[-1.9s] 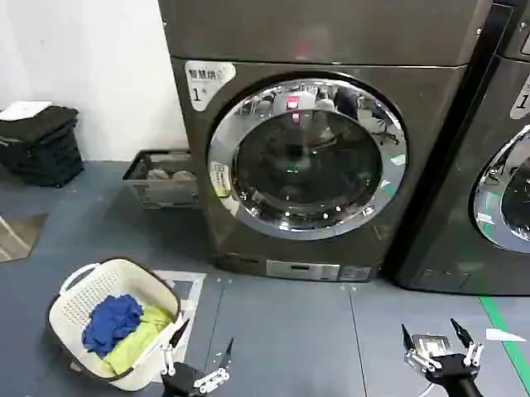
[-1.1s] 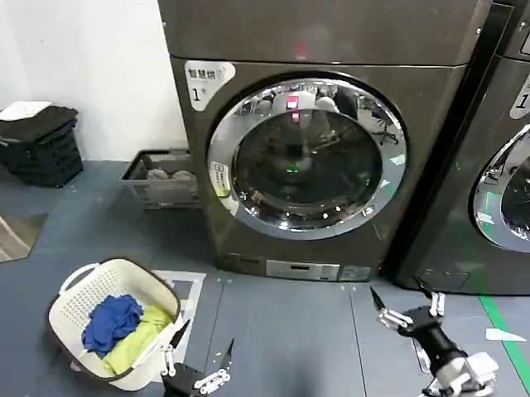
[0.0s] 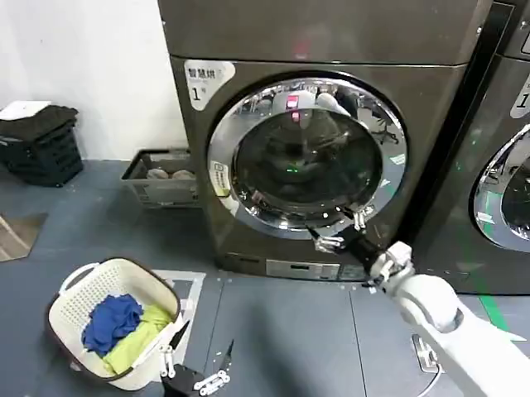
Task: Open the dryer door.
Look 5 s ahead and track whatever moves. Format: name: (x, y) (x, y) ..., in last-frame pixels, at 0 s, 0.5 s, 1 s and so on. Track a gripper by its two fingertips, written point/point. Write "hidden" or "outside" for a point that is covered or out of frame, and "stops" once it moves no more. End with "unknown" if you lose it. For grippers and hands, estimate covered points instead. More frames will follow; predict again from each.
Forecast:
round chrome-rimmed dryer door: (307, 159) (307, 159) (307, 159) (307, 159) (307, 159) (307, 159) (307, 159) (305, 159) (303, 160) (302, 164) (303, 170)
robot's left gripper: (196, 306)/(231, 321) (196, 307)/(231, 321) (196, 306)/(231, 321) (195, 306)/(230, 320) (195, 306)/(230, 320) (195, 306)/(230, 320) (195, 305)/(230, 319) (194, 305)/(230, 319) (192, 303)/(227, 317) (178, 291)/(213, 303) (156, 265)/(189, 277)
robot's right gripper: (287, 195)/(312, 179) (271, 188)/(295, 172) (252, 187)/(275, 171) (237, 185)/(261, 169) (225, 180)/(249, 166) (209, 176)/(233, 161) (199, 177)/(224, 162) (188, 180)/(212, 164) (180, 190)/(203, 172) (179, 212)/(199, 188) (190, 230)/(208, 203)

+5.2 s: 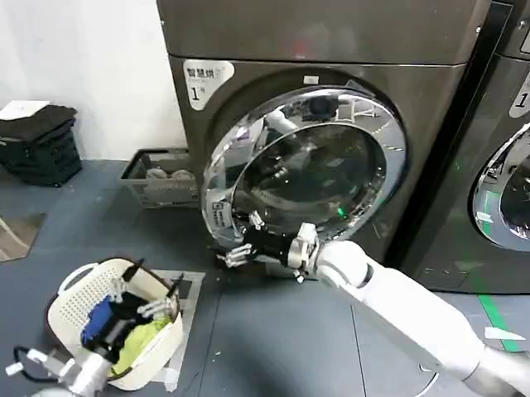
round chrome-rimmed dryer door: (304, 174) (306, 183) (310, 191) (315, 198) (323, 206) (337, 215) (351, 225) (374, 238) (420, 251) (461, 254) (486, 241)
robot's left gripper: (147, 246)/(179, 258) (141, 214)/(171, 227) (144, 196)/(172, 210) (177, 192)/(201, 211) (228, 194)/(249, 219) (262, 197)/(282, 224) (298, 204)/(316, 233) (326, 204)/(345, 234) (356, 207)/(374, 238) (383, 200)/(403, 230) (406, 190)/(427, 219)
robot's right gripper: (194, 236)/(210, 208) (209, 263)/(219, 230) (229, 283)/(231, 245) (264, 308)/(259, 266) (308, 303)/(310, 259) (375, 281)/(396, 243) (515, 277)/outside outside outside outside outside

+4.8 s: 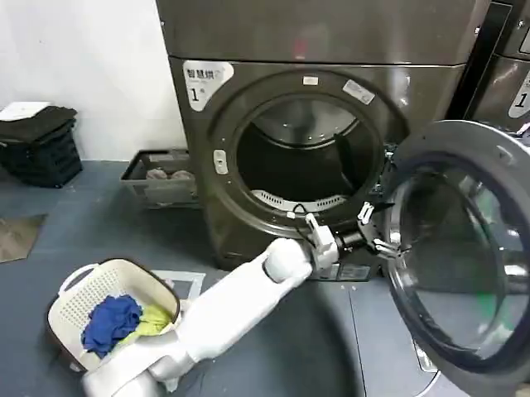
round chrome-rimmed dryer door: (479, 252) (497, 224) (499, 203) (499, 220) stops
robot's left gripper: (397, 195)/(417, 224) (412, 187)/(434, 215) (413, 187)/(435, 214) (415, 184)/(437, 211) (395, 190)/(418, 214) (318, 205)/(342, 226) (226, 226)/(253, 238) (152, 217)/(181, 218) (112, 231)/(142, 226) (88, 249)/(117, 238) (70, 260)/(98, 243)

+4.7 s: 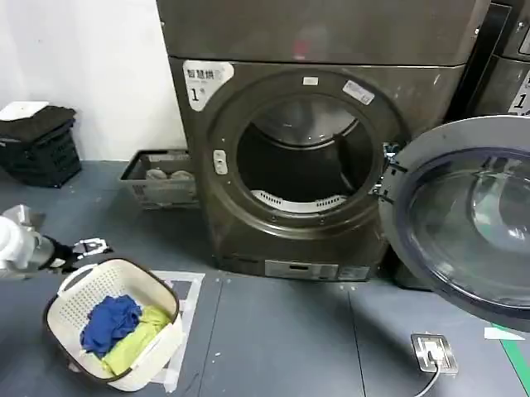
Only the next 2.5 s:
robot's left gripper: (78, 252)/(106, 239) (69, 266)/(95, 248) (46, 270)/(73, 250) (44, 281)/(71, 260) (46, 286)/(72, 264) (46, 287)/(72, 265)

